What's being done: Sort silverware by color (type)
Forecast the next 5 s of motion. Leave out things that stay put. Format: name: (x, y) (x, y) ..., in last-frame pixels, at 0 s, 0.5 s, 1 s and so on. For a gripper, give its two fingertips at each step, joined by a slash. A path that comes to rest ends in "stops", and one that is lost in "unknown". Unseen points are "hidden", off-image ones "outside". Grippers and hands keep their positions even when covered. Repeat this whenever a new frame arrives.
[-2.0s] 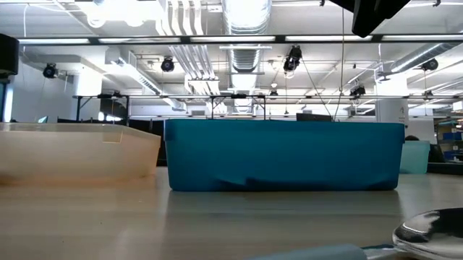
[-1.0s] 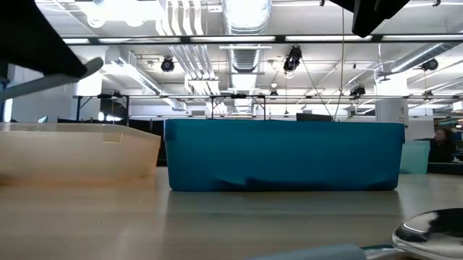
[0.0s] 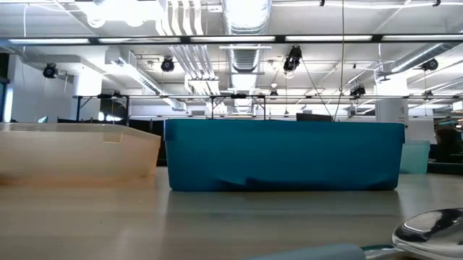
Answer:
gray-handled spoon: hidden hidden hidden (209, 27) (231, 51) (269, 90) (291, 114) hidden hidden hidden hidden
robot's left gripper: outside outside outside outside outside (156, 24)/(168, 8) outside outside outside outside outside
robot's right gripper: outside outside outside outside (221, 50)/(221, 51) (273, 103)/(273, 103) (279, 114)/(280, 113) (305, 100)/(303, 106) (340, 89)/(333, 99) (354, 87)/(347, 97) (363, 78)/(356, 88)

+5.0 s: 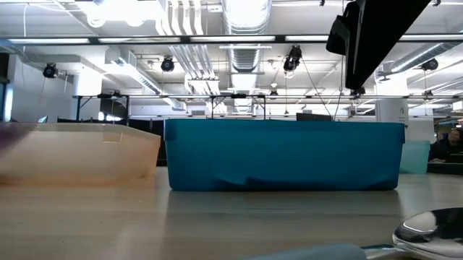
iridescent purple spoon: (9, 137) (98, 40) (179, 22) (204, 17) (205, 27) (225, 31) (236, 25) (239, 16) (246, 7) (255, 6) (258, 9)
robot's left gripper: outside outside outside outside (209, 8)/(209, 8) (232, 17)/(232, 17) (237, 13)/(237, 13) outside outside outside outside
robot's right gripper: (363, 78)/(356, 88) (321, 65)/(315, 76) (261, 44)/(263, 53) (254, 84)/(257, 83) (255, 63)/(258, 76) (242, 47)/(244, 61) (240, 45)/(243, 58) (256, 26)/(249, 43) outside/(241, 17) outside/(241, 5) (243, 1)/(242, 1)

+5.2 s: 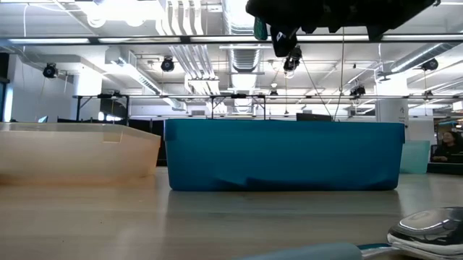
iridescent purple spoon: (260, 10) (294, 35) (326, 87) hidden hidden hidden hidden hidden hidden hidden hidden
robot's left gripper: outside outside outside outside (239, 4)/outside (221, 18)/(235, 17) (181, 44)/(192, 46) (161, 65)/(163, 69) (162, 72)/(162, 77) (177, 89)/(181, 92) (210, 94)/(218, 93)
robot's right gripper: (244, 8)/(244, 9) (281, 45)/(280, 46) (339, 108)/(339, 108) (358, 145)/(359, 145) (360, 147)/(361, 147) (355, 142)/(359, 141) (314, 112)/(317, 115) (298, 125)/(302, 127) (282, 150)/(284, 150) (276, 168)/(278, 167) (277, 175)/(278, 175)

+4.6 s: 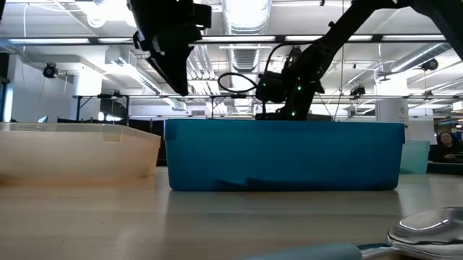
teal-handled spoon: hidden hidden hidden (233, 80) (228, 64) (222, 47) (221, 40) (224, 41) (206, 59) hidden hidden
robot's left gripper: (180, 92)/(184, 94) (222, 93)/(230, 91) (241, 85)/(250, 79) (225, 70)/(233, 63) (220, 68)/(233, 59) (218, 46)/(233, 38) (227, 38)/(229, 36) (227, 43)/(229, 42) (227, 63)/(229, 62) (152, 90)/(153, 90) (80, 126)/(80, 128)
robot's right gripper: (276, 172)/(277, 171) (278, 175)/(278, 174) (270, 141)/(271, 141) (257, 92)/(257, 94) (251, 72)/(250, 76) (243, 60)/(242, 64) (235, 52)/(235, 54) (245, 58)/(245, 59) (276, 83)/(276, 89) (279, 92)/(279, 96) (287, 106)/(287, 108)

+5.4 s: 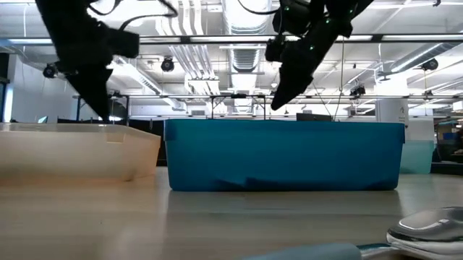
gray-handled spoon: hidden hidden hidden hidden hidden hidden hidden (218, 105) (208, 93) (203, 88) (217, 91)
robot's left gripper: (104, 120)/(107, 122) (121, 104)/(126, 104) (125, 103)/(133, 101) (127, 101)/(135, 100) (125, 102)/(133, 101) (128, 100)/(136, 100) (148, 86)/(159, 87) (162, 82)/(176, 77) (173, 80)/(186, 72) (186, 72)/(187, 71) (201, 63)/(202, 63)
robot's right gripper: (272, 108)/(273, 110) (265, 137)/(265, 136) (265, 153)/(264, 151) (255, 158)/(255, 156) (257, 169)/(256, 168) (258, 169)/(258, 169) (244, 144)/(244, 144) (214, 105)/(214, 105) (195, 86)/(195, 86) (194, 76)/(194, 76) (213, 58)/(213, 59)

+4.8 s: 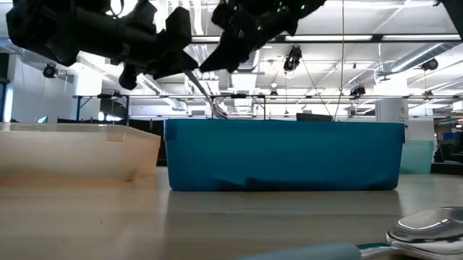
gray-handled spoon: (205, 92) (235, 89) hidden hidden hidden hidden hidden hidden hidden hidden hidden
robot's left gripper: (195, 66)/(196, 66) (218, 51)/(219, 50) (251, 67)/(253, 65) (253, 73)/(262, 65) (227, 97)/(234, 96) (229, 132)/(230, 132) (246, 141)/(244, 142) (241, 164)/(239, 165) (234, 170)/(234, 172) (212, 179)/(212, 179) (198, 172)/(198, 172)
robot's right gripper: (201, 71)/(201, 71) (227, 39)/(228, 42) (257, 57)/(258, 61) (275, 65)/(275, 69) (286, 89)/(286, 91) (298, 109)/(298, 109) (299, 110)/(299, 110) (299, 111)/(299, 111) (300, 111)/(299, 111) (307, 113)/(307, 112) (303, 107)/(303, 107)

